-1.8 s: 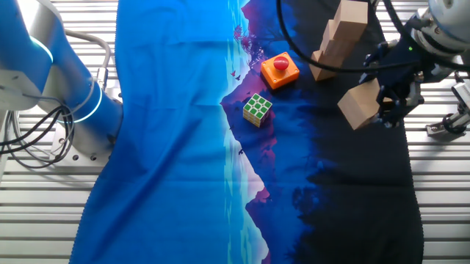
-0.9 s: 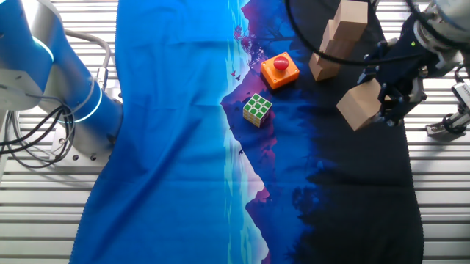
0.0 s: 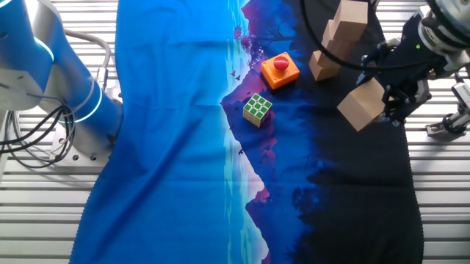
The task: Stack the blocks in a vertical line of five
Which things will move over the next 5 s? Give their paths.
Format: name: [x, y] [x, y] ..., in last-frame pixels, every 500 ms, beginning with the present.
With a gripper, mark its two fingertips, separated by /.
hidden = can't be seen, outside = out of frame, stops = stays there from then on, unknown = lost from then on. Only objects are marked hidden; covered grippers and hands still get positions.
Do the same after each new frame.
wooden block: [363, 105] [363, 98] [375, 67] [370, 41] [371, 12] [365, 3] [364, 2] [361, 9] stops
gripper: [361, 84]/[375, 115] [359, 79]/[375, 109] [373, 43]/[385, 75] [371, 14]/[377, 43] outside/[375, 16] outside/[364, 11] outside/[365, 8] outside/[358, 21] outside/[361, 16] outside/[359, 17] outside/[365, 16]

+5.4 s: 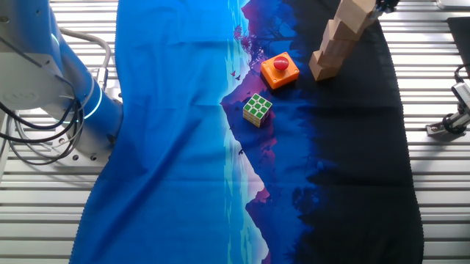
gripper: outside/[368, 16] outside/[371, 1] outside/[368, 3] outside/[367, 7] outside/[366, 9] outside/[366, 9] outside/[369, 11] outside outside outside/[354, 2] outside

